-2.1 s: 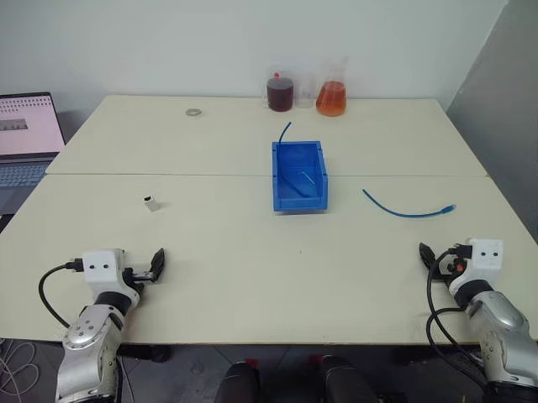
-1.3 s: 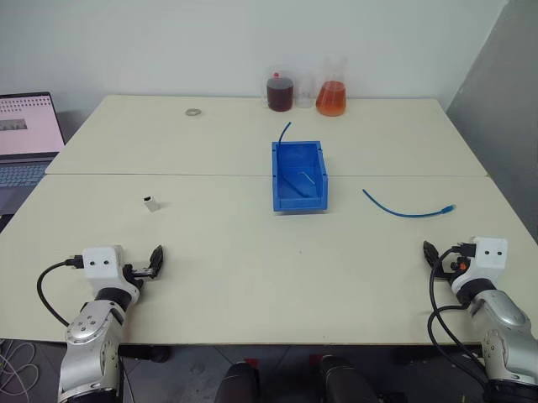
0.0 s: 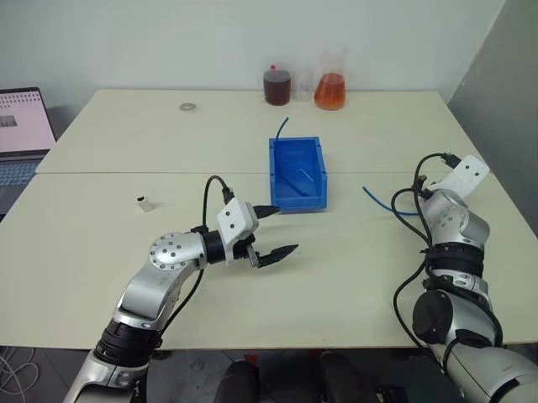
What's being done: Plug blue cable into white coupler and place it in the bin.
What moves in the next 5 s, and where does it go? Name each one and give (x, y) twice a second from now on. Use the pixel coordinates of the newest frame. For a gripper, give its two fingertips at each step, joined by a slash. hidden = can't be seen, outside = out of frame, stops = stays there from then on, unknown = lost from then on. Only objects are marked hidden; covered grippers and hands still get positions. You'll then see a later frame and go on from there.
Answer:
blue network cable: (409, 212) (412, 214) (410, 214) (411, 214) (408, 215) (411, 216) (407, 216) (381, 247) (317, 263) (303, 266) (303, 264)
left gripper: (298, 245)/(281, 208) (294, 252)/(276, 217) (297, 251)/(278, 217) (296, 252)/(277, 217) (296, 252)/(277, 217) (294, 255)/(276, 220) (286, 276)/(273, 237) (277, 296)/(256, 262) (245, 300)/(208, 285) (237, 306)/(198, 292) (227, 307)/(199, 280)
right gripper: (429, 196)/(459, 210) (431, 200)/(456, 214) (432, 197)/(461, 211) (434, 207)/(453, 222) (436, 209)/(448, 222) (439, 206)/(444, 211) (422, 183)/(427, 182) (346, 224)/(347, 219) (269, 252)/(269, 245) (259, 263)/(258, 245) (283, 267)/(284, 231)

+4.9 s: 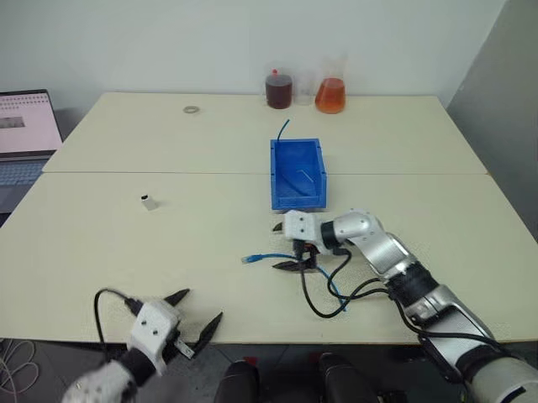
blue network cable: (303, 264) (303, 264) (303, 264) (303, 264) (305, 258) (337, 182) (354, 177) (364, 181) (370, 181) (372, 176) (375, 171)
left gripper: (223, 312)/(190, 289) (240, 285)/(230, 250) (250, 269)/(243, 238) (253, 272)/(250, 255) (256, 258)/(254, 251) (285, 202)/(281, 198) (292, 203)/(288, 199) (298, 208)/(295, 204) (299, 214)/(294, 209) (283, 229)/(272, 214) (267, 243)/(250, 220)
right gripper: (272, 266)/(272, 230) (315, 267)/(321, 232) (312, 259)/(323, 226) (314, 257)/(325, 225) (313, 248)/(327, 218) (304, 238)/(316, 218) (302, 222)/(310, 209) (301, 209)/(305, 201) (300, 199)/(302, 195) (304, 196)/(306, 192) (308, 192)/(309, 188)

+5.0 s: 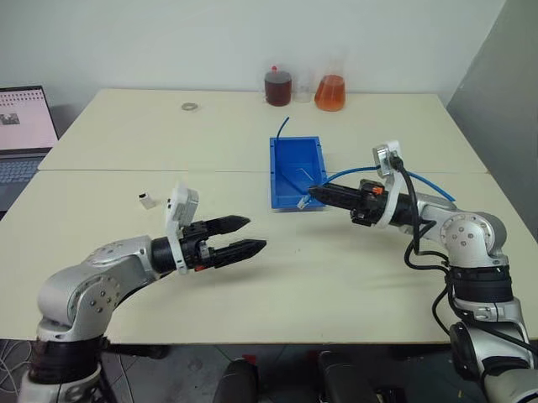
blue network cable: (375, 171) (372, 169) (372, 167) (375, 166) (377, 169) (368, 182) (356, 200) (347, 205) (338, 211) (336, 210) (333, 210)
white coupler: (146, 201) (153, 197) (153, 197) (153, 197) hidden hidden (280, 261) (283, 259) stops
left gripper: (267, 243)/(250, 220) (176, 212)/(131, 213) (170, 201)/(130, 204) (167, 195)/(133, 198) (156, 196)/(143, 200) (216, 230)/(208, 226) (289, 272)/(288, 259) (293, 270)/(290, 257) stops
right gripper: (308, 192)/(309, 188) (305, 190)/(307, 186) (305, 188)/(307, 184) (308, 186)/(309, 183) (309, 188)/(311, 184) (305, 210)/(306, 204) (297, 238)/(298, 231) (291, 243)/(291, 236) (285, 249)/(285, 242) stops

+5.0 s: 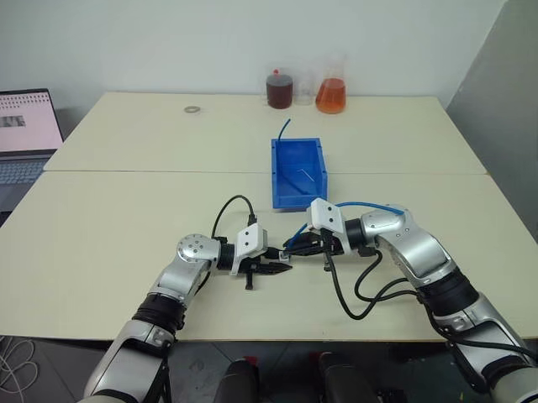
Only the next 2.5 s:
blue network cable: (333, 210) (318, 212) (316, 213) (324, 189) (331, 156) (336, 129)
white coupler: (284, 257) (281, 258) (279, 258) (284, 236) (291, 199) (298, 170)
left gripper: (293, 267)/(291, 254) (289, 266)/(287, 254) (288, 268)/(285, 254) (280, 255)/(269, 234) (270, 227)/(250, 204) (263, 205)/(235, 181)
right gripper: (282, 251)/(283, 244) (275, 250)/(274, 244) (273, 250)/(273, 243) (280, 220)/(281, 215) (289, 179)/(291, 174) (293, 145)/(298, 140)

